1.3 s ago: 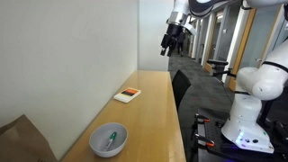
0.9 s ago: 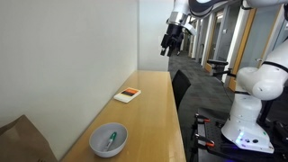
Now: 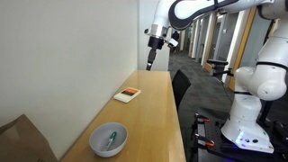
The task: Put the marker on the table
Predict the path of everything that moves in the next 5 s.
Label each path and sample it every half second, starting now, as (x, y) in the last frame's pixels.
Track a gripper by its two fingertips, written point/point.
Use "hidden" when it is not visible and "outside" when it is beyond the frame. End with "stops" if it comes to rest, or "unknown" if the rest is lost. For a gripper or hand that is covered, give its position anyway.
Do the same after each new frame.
white marker with green cap: (110, 141) (110, 141) (110, 141) (110, 141) (110, 141) (110, 141) (110, 141) (110, 141) (109, 142) (109, 137) (117, 119)
gripper: (149, 68)/(148, 70) (136, 89)/(141, 95) (127, 106)/(138, 112) (118, 116)/(134, 119) (110, 118)/(128, 119) (109, 118)/(127, 120) (110, 130)/(126, 131) (106, 138)/(120, 139) (105, 143)/(113, 144) (105, 141)/(109, 141) (115, 118)/(120, 119)

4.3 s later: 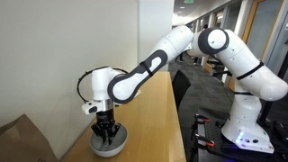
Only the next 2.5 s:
white marker with green cap: (107, 143) (114, 125) (132, 125) (154, 133) (152, 135) (151, 135)
gripper: (105, 143)/(110, 143) (107, 127)/(111, 128) (136, 111)/(140, 112) (152, 132)/(156, 132) (148, 129)/(155, 131) (140, 124)/(159, 127)

